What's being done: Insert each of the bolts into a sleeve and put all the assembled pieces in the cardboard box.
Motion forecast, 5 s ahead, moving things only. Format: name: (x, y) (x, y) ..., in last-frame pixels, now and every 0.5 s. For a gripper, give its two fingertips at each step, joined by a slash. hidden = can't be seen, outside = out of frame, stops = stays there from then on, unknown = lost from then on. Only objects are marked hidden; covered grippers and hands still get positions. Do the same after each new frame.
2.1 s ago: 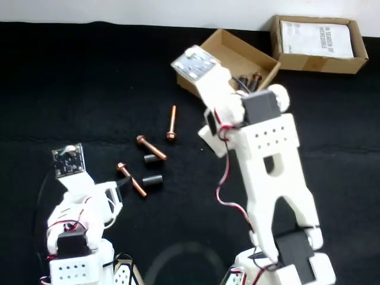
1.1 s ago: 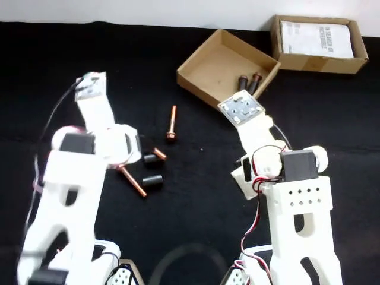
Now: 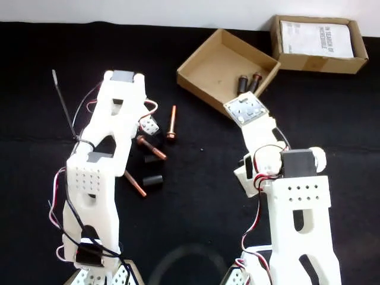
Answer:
copper bolt: (151, 147) (147, 147) (136, 134) (126, 109) (124, 97) (119, 94) (108, 105) (115, 91) (149, 66) (169, 70) (172, 74)
black sleeve: hidden hidden hidden hidden hidden (206, 107) (200, 99) (184, 100) (168, 114) hidden hidden
left gripper: (131, 141)/(158, 142) (134, 140)/(151, 140) (131, 126)/(138, 124) (121, 99)/(130, 98) (119, 83)/(128, 83) (112, 80)/(124, 79) (100, 94)/(114, 94) (107, 80)/(124, 80) (141, 54)/(158, 56) (161, 58)/(178, 61) (165, 62)/(181, 66)
right gripper: (239, 163)/(249, 158) (241, 162)/(250, 157) (242, 157)/(252, 153) (232, 145)/(244, 141) (212, 126)/(226, 123) (197, 110)/(212, 108) (190, 100)/(206, 99) (174, 102)/(191, 100) (158, 118)/(173, 115) (162, 119)/(176, 116) (165, 116)/(179, 113)

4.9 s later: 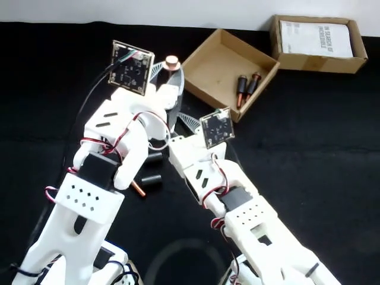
copper bolt: (172, 74) (172, 76) (170, 78) (169, 78) (169, 71) (169, 70) (172, 68) (172, 75) (172, 77) (173, 88) (173, 94)
left gripper: (164, 62)/(180, 65) (166, 64)/(181, 68) (162, 65)/(178, 67) (161, 65)/(178, 66) (162, 58)/(178, 57) (162, 58)/(177, 57) (165, 57)/(181, 56) (166, 64)/(181, 64) (165, 66)/(181, 65) (166, 78)/(182, 78) (166, 84)/(183, 84)

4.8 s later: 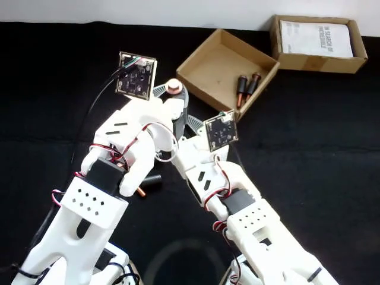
copper bolt: (173, 95) (172, 93) hidden (199, 94) (225, 51) (227, 44) hidden hidden hidden hidden hidden
black sleeve: hidden hidden hidden (198, 97) (224, 54) hidden hidden hidden hidden hidden hidden
left gripper: (166, 85)/(182, 85) (164, 83)/(185, 82) (166, 75)/(193, 79) (125, 77)/(152, 76) (91, 112)/(116, 107) (93, 145)/(117, 139) (90, 156)/(112, 150) (88, 160)/(110, 154) stops
right gripper: (166, 116)/(180, 113) (166, 116)/(180, 113) (169, 116)/(185, 112) (187, 96)/(205, 95) (213, 54)/(231, 54) (218, 50)/(234, 48) (226, 69)/(238, 67) (226, 80)/(239, 77) (215, 87)/(231, 83) (192, 110)/(204, 102) (170, 133)/(177, 120)

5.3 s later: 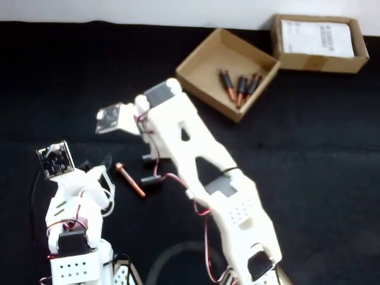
left gripper: (88, 161)/(110, 155) (88, 161)/(111, 155) (87, 161)/(110, 155) (87, 161)/(109, 155) (87, 161)/(109, 155) (87, 161)/(109, 154) (87, 161)/(109, 154) (88, 167)/(111, 161) (90, 174)/(113, 169) (90, 168)/(113, 165) (97, 142)/(121, 141)
right gripper: (156, 147)/(161, 132) (152, 162)/(155, 144) (151, 167)/(151, 149) (153, 165)/(151, 150) (156, 151)/(155, 141) (172, 109)/(177, 100) (234, 107)/(243, 97) (294, 158)/(304, 156) (353, 222)/(363, 230) (372, 240)/(379, 251) outside

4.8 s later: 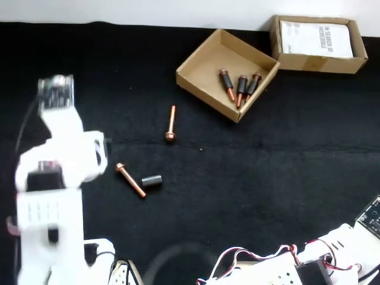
copper bolt: (172, 124) (172, 124) (172, 124) (173, 124) (210, 125) (235, 124) (235, 123) (236, 123) (236, 124) hidden hidden
left gripper: (85, 142)/(110, 141) (114, 142)/(138, 141) (132, 132)/(154, 132) (142, 126)/(163, 128) (172, 135)/(191, 141) (203, 132)/(222, 142) (220, 124)/(226, 142) (230, 122)/(226, 142) (234, 119)/(229, 138) (235, 119)/(230, 126) (234, 120)/(230, 127)

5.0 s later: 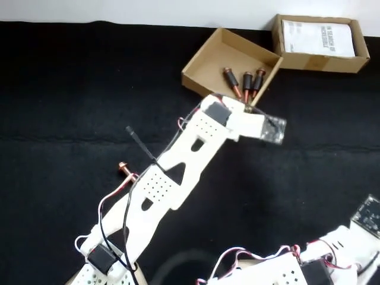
black sleeve: hidden hidden (280, 156) (259, 147) (239, 139) (230, 135) (230, 135) (230, 135) hidden hidden hidden
copper bolt: hidden hidden hidden hidden (220, 52) (198, 73) (179, 97) (220, 83) (244, 95) (241, 95) (241, 100)
left gripper: (234, 120)/(230, 127) (232, 93)/(234, 100) (229, 69)/(236, 77) (223, 61)/(232, 67) (217, 52)/(229, 57) (193, 70)/(206, 76) (173, 95)/(186, 101) (216, 81)/(228, 87) (241, 91)/(252, 97) (238, 91)/(249, 97) (237, 95)/(248, 101)
right gripper: outside outside (271, 149)/(289, 154) (249, 142)/(268, 145) (228, 135)/(247, 135) (220, 133)/(238, 132) (220, 133)/(237, 132) stops

